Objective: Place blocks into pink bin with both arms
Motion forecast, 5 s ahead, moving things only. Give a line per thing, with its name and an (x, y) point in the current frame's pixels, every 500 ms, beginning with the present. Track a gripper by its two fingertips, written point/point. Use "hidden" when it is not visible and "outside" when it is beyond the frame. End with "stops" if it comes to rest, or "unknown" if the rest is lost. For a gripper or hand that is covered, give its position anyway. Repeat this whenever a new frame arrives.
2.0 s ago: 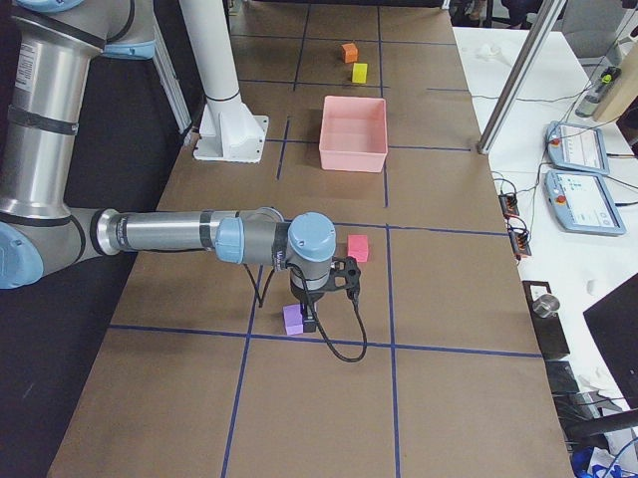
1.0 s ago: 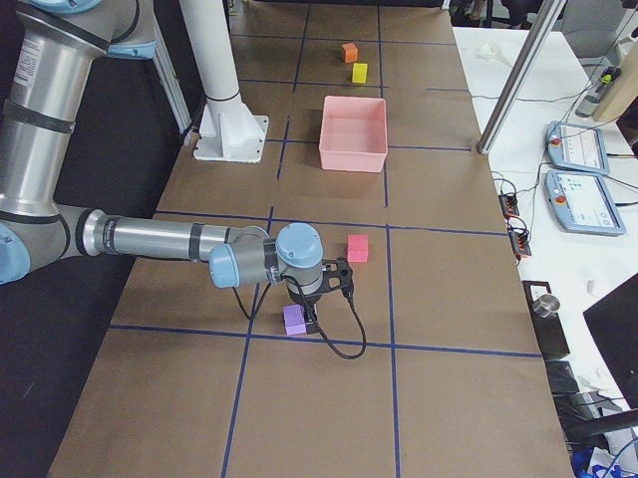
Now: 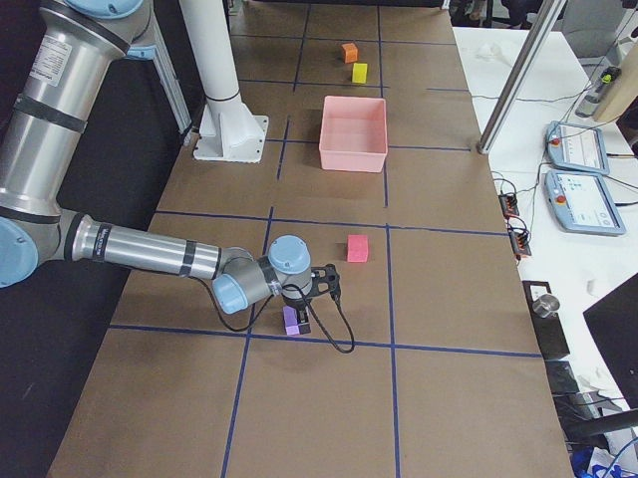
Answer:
purple block: (293, 320) (294, 321) (296, 322) (300, 319) (307, 313) (326, 252) (346, 186) (347, 150) (345, 125) (345, 134) (345, 142)
robot's left gripper: (334, 13)/(330, 19) (334, 13)/(330, 19) (333, 13)/(330, 19) (333, 13)/(330, 19) (333, 13)/(330, 19) (333, 13)/(330, 19) (334, 12)/(331, 19) (337, 12)/(333, 19) (344, 11)/(338, 18) (352, 18)/(347, 25) (352, 42)/(347, 48)
robot's right gripper: (300, 297)/(306, 327) (297, 300)/(303, 329) (291, 306)/(298, 335) (290, 313)/(296, 336) (301, 303)/(307, 321) (326, 251)/(329, 269) (346, 182)/(345, 199) (346, 130)/(343, 143) (345, 114)/(341, 128) (352, 113)/(348, 130) (365, 134)/(365, 153)

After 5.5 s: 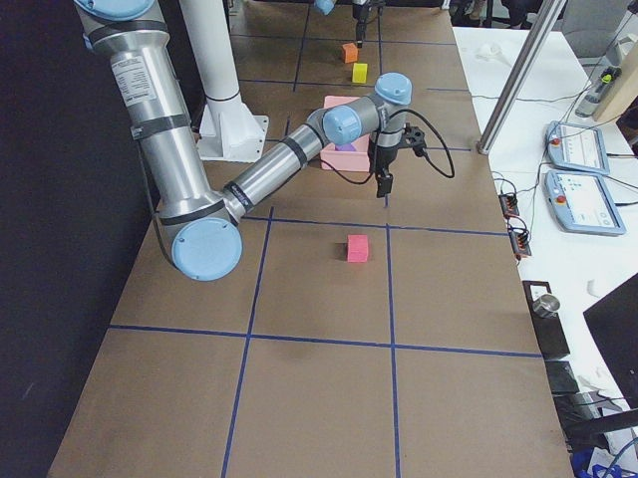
yellow block: (359, 73) (359, 73) (359, 73) (361, 69) (364, 66) (362, 83) (361, 101) (359, 120) stops
robot's left gripper: (353, 61)/(351, 68) (353, 81)/(351, 89) (351, 88)/(350, 97) (351, 92)/(350, 98) (356, 85)/(355, 90) (360, 78)/(360, 82) (349, 100)/(349, 105) (344, 104)/(344, 113) stops
robot's right gripper: (372, 174)/(380, 196) (367, 209)/(379, 235) (363, 215)/(375, 242) (361, 218)/(373, 244) (356, 223)/(368, 250) (350, 233)/(362, 260) (354, 232)/(364, 259) (360, 229)/(367, 254) (360, 229)/(365, 252) (355, 235)/(360, 258) (353, 243)/(358, 262)

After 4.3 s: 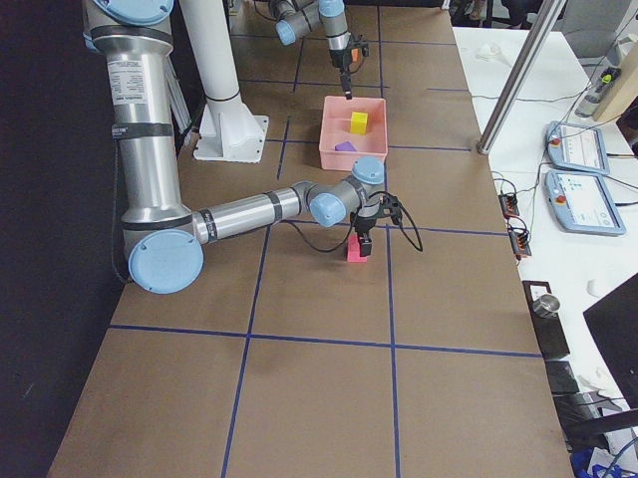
red block: (357, 248) (359, 247) (361, 246) (365, 208) (370, 169) (372, 135) (363, 120) (362, 134) stops
robot's left gripper: (343, 104)/(343, 113) (343, 104)/(343, 113) (342, 104)/(342, 113) (341, 101)/(338, 111) (343, 90)/(336, 100) (345, 74)/(336, 83) (345, 60)/(337, 68) (336, 53)/(330, 63) (333, 55)/(335, 64) (337, 60)/(341, 68) (337, 63)/(341, 72)
robot's right gripper: (358, 232)/(363, 255) (353, 239)/(358, 261) (355, 240)/(359, 256) (363, 211)/(367, 226) (374, 168)/(375, 182) (369, 130)/(367, 142) (363, 112)/(359, 123) (364, 110)/(358, 125) (368, 124)/(364, 141) (369, 132)/(367, 151) (369, 135)/(366, 153)

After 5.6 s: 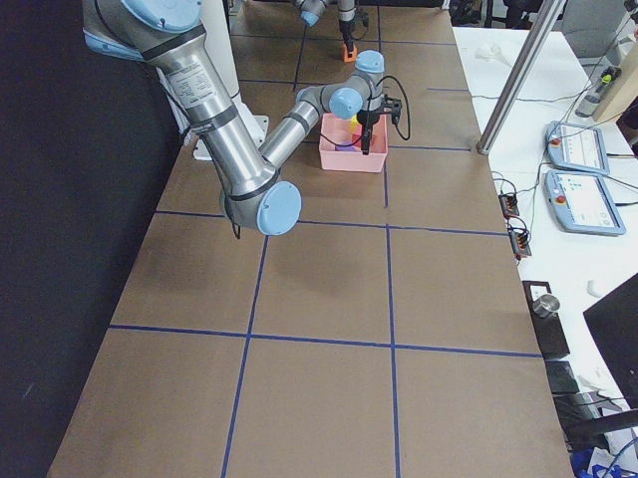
orange block: (349, 53) (351, 52) (355, 51) (363, 54) (367, 67) (356, 97) (343, 129) (342, 134) stops
robot's left gripper: (338, 69)/(341, 78) (338, 73)/(341, 78) (344, 72)/(345, 77) (357, 75)/(358, 78) (360, 86)/(361, 91) (344, 108)/(343, 115) (335, 113)/(333, 124) (350, 88)/(346, 98) (367, 45)/(360, 54) (355, 18)/(351, 25) (338, 18)/(336, 24)
robot's right gripper: (368, 136)/(366, 154) (367, 135)/(364, 154) (366, 139)/(364, 158) (366, 157)/(368, 177) (361, 195)/(369, 218) (347, 239)/(359, 266) (326, 263)/(338, 292) (309, 283)/(320, 315) (301, 292)/(307, 326) (306, 289)/(310, 324) (306, 290)/(310, 324)

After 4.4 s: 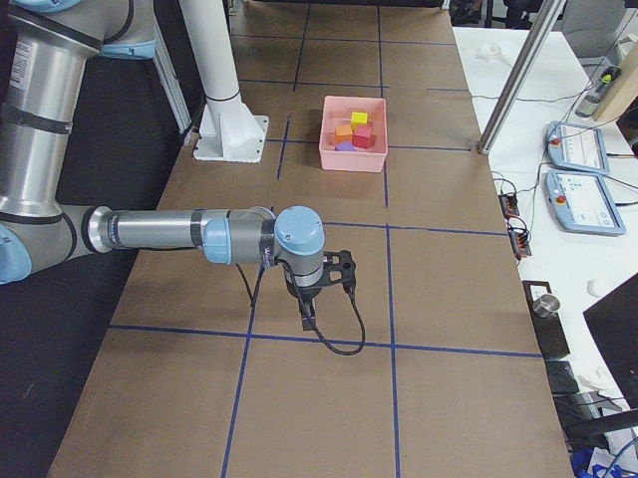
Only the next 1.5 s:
robot's left gripper: (358, 20)/(354, 26) (340, 17)/(337, 24) stops

